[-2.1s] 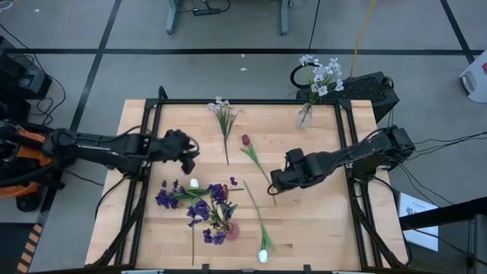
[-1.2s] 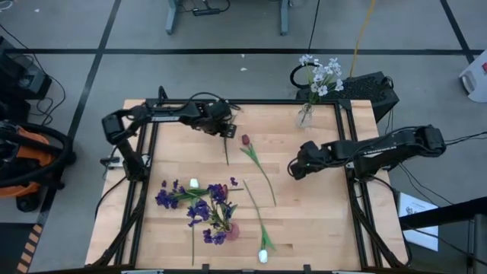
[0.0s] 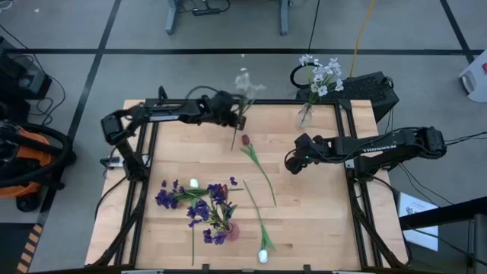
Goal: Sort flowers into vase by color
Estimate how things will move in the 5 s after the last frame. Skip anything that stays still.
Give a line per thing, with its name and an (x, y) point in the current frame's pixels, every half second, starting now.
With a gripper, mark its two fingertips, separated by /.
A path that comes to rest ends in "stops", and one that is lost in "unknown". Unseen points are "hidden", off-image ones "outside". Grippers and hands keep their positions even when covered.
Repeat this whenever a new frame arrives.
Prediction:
white flower bunch: (244, 95) (262, 80) (268, 84) (269, 88) (269, 91) (281, 96) (293, 100) (301, 117) (330, 153) (333, 162) (330, 163)
robot's left gripper: (240, 119)/(240, 119) (257, 108)/(258, 108) (266, 121)/(266, 121) (267, 126)/(267, 126) (267, 128)/(267, 128) (267, 126)/(268, 129) (267, 126)/(267, 127) (267, 122)/(267, 122) stops
robot's right gripper: (293, 154)/(293, 154) (277, 131)/(277, 129) (270, 126)/(271, 120) (262, 124)/(263, 118) (263, 121)/(263, 120) (268, 117)/(268, 117) (270, 118)/(270, 118) (289, 132)/(289, 130) (291, 147)/(293, 142) (301, 152)/(305, 148) (319, 158)/(325, 153)

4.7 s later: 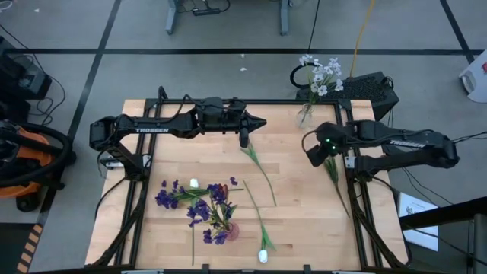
white flower bunch: (330, 163) (330, 163) (330, 163) (305, 157) (289, 118) (297, 88) (318, 82) (330, 87) (327, 91) (323, 97) (319, 99)
robot's left gripper: (266, 121)/(266, 122) (264, 124)/(265, 125) (264, 128)/(265, 129) (264, 128)/(265, 129) (264, 130)/(264, 131) (266, 126)/(266, 127) (265, 127)/(266, 129) (265, 127)/(266, 129) (266, 129)/(266, 130) (267, 134)/(267, 135) (265, 141)/(265, 142)
robot's right gripper: (312, 155)/(318, 151) (331, 161)/(337, 156) (327, 172)/(333, 167) (306, 166)/(307, 165) (279, 131)/(279, 131) (285, 106)/(285, 106) (318, 92)/(318, 92) (321, 93)/(321, 93) (319, 97)/(319, 97) (312, 103)/(316, 101) (312, 109)/(319, 104)

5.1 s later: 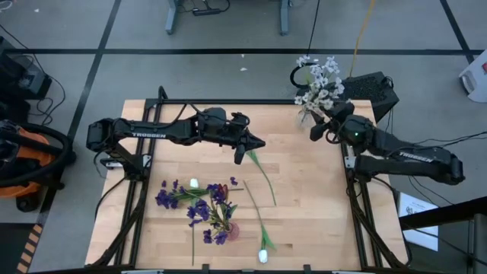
purple flower bunch: (183, 195) (183, 195) (183, 195) (183, 195) (183, 195) (183, 195) (182, 194) (176, 190) (174, 180) (197, 155) (212, 148)
robot's left gripper: (265, 143)/(265, 144) (254, 152)/(254, 153) (222, 155)/(223, 156) (198, 167)/(199, 168) (186, 178)/(186, 179) (185, 181)/(188, 189) (188, 186)/(188, 197) (182, 189)/(182, 197) (176, 177)/(176, 178) (205, 155)/(203, 156) (215, 142)/(210, 148)
robot's right gripper: (311, 111)/(318, 107) (305, 129)/(308, 127) (288, 158)/(289, 158) (286, 179)/(286, 179) (285, 178)/(285, 178) (285, 178)/(285, 178) (285, 178)/(285, 178) (286, 178)/(286, 178) stops

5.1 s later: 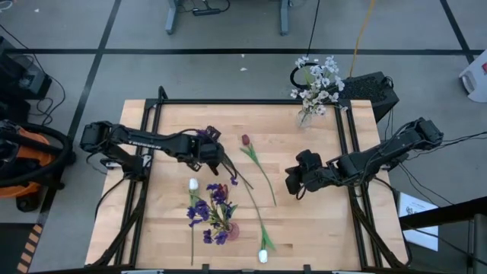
purple flower bunch: (213, 149) (213, 149) (213, 149) (213, 149) (214, 143) (213, 109) (196, 99) (198, 126) (201, 153) (204, 180) (219, 187)
purple flower bunch: (212, 214) (212, 214) (212, 214) (212, 214) (212, 214) (212, 214) (212, 214) (213, 214) (213, 214) (214, 215) (225, 222)
robot's left gripper: (214, 141)/(209, 149) (212, 147)/(221, 151) (217, 163)/(226, 160) (219, 163)/(227, 160) (221, 159)/(223, 159) (216, 128)/(217, 128) (198, 124)/(199, 125) (184, 162)/(183, 162) (190, 176)/(190, 177) (214, 200)/(213, 201) (231, 212)/(231, 212)
robot's right gripper: (286, 170)/(286, 170) (285, 161)/(285, 161) (284, 158)/(284, 158) (284, 158)/(284, 158) (285, 158)/(285, 158) (285, 158)/(285, 158) (284, 159)/(284, 159) (284, 158)/(284, 158) (285, 158)/(285, 158) (285, 159)/(285, 159) (287, 162)/(287, 162)

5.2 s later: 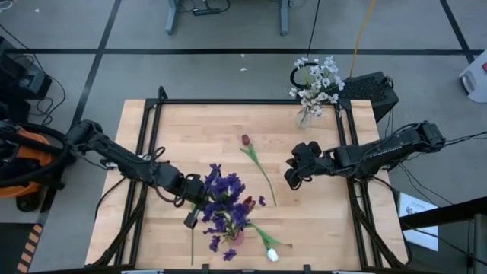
purple flower bunch: (224, 190) (218, 192) (219, 196) (221, 202) (228, 208) (233, 221) (237, 230) (233, 221) (228, 212) (225, 205) (222, 207)
purple flower bunch: (230, 225) (231, 227) (231, 228) (235, 228) (237, 228) (237, 228) (237, 226) (236, 221) (236, 215) (234, 210) (231, 210)
robot's left gripper: (231, 209)/(231, 210) (226, 210)/(225, 211) (225, 215)/(225, 216) (226, 220)/(226, 221) (231, 223)/(230, 224) (234, 234)/(233, 235) (233, 233)/(232, 234) (235, 226)/(234, 227) (235, 224)/(234, 227) (228, 214)/(227, 217) (226, 216)/(225, 218)

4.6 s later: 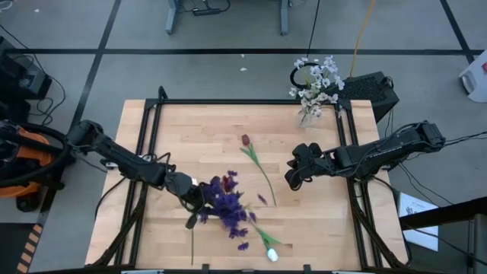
white tulip: (194, 205) (194, 205) (194, 205) (194, 205) (194, 205) (194, 205) (194, 205) (194, 205) (193, 202) (188, 188) (186, 184)
robot's left gripper: (227, 214)/(226, 216) (226, 216)/(224, 219) (226, 215)/(225, 218) (227, 216)/(225, 219) (227, 215)/(220, 226) (215, 203)/(210, 213) (194, 182)/(199, 188) (187, 194)/(195, 197) (190, 195)/(191, 196) (183, 177)/(183, 177) (180, 175)/(186, 177)

